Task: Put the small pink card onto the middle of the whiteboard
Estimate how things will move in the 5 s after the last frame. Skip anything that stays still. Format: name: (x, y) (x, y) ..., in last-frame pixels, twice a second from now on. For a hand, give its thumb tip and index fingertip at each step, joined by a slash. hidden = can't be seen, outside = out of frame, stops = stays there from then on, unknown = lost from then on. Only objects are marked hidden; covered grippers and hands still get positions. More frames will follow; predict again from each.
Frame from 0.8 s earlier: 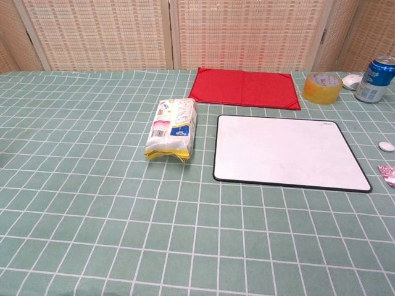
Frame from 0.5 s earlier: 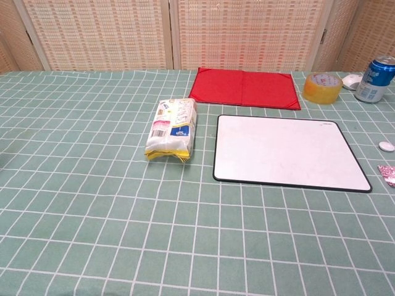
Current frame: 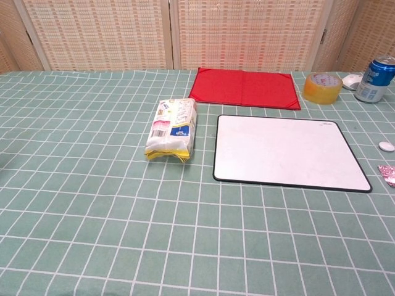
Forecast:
small pink patterned card: (394, 176) (394, 176) (394, 176) (394, 176) (394, 176) (394, 176) (394, 177) (392, 171) (372, 157) (306, 142) (288, 144)
five-fingered robot hand: outside outside outside outside outside outside outside outside (381, 169)/(377, 145) (320, 154)/(308, 132) (300, 153)/(288, 129)

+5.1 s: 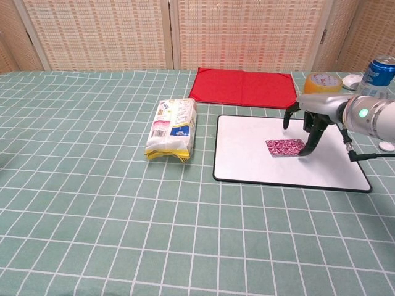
round white magnet: (386, 147) (386, 147) (386, 147) (386, 147) (386, 147) (386, 147) (386, 147) (382, 145) (339, 132) (301, 142) (295, 146)
five-fingered robot hand: (300, 154)/(285, 128) (375, 123)/(360, 97) (394, 145)/(394, 129) (394, 148)/(391, 133) (393, 149)/(389, 135) (390, 150)/(387, 137) (388, 153)/(385, 140) (383, 152)/(381, 140) (341, 139)/(337, 126) (303, 148)/(299, 135) (301, 154)/(291, 135)

